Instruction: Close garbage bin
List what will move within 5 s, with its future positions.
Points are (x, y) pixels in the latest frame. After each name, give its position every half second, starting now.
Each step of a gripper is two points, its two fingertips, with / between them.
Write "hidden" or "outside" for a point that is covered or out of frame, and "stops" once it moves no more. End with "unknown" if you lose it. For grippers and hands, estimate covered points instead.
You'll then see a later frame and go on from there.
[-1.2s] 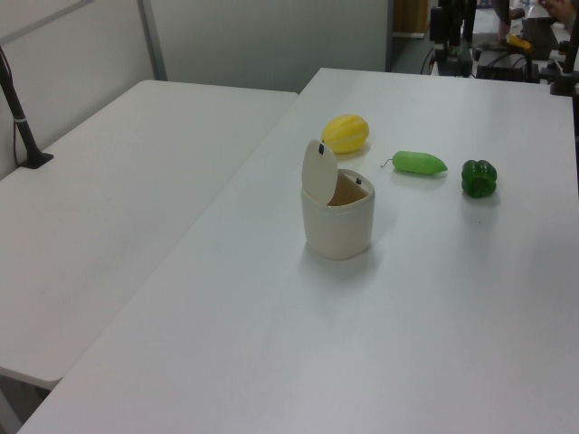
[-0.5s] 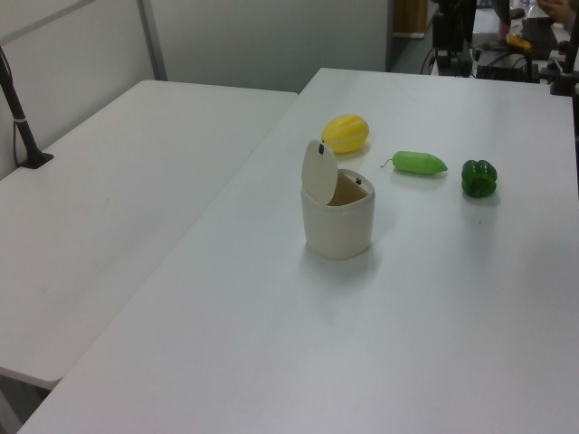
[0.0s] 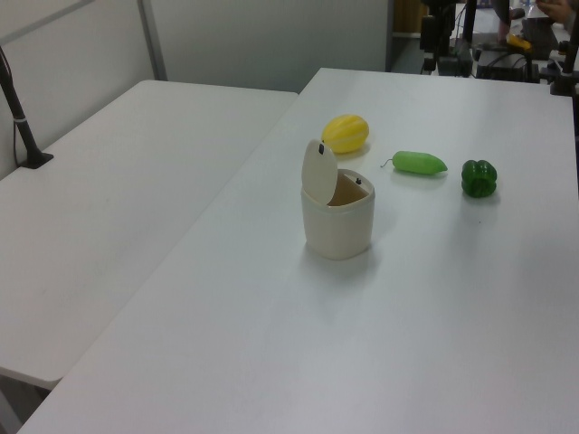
cream garbage bin lid: (319, 172) (319, 172) (319, 172) (319, 172) (319, 172) (324, 174) (336, 180) (338, 187) stops
gripper: (442, 58)/(430, 71) (428, 82)/(425, 88) (389, 95)/(389, 95) (326, 104)/(326, 104) (308, 143)/(308, 143) (322, 161)/(322, 161) (340, 169)/(340, 169) (349, 185)/(349, 186) (349, 185)/(349, 185) (371, 130)/(371, 131) (428, 85)/(426, 91)

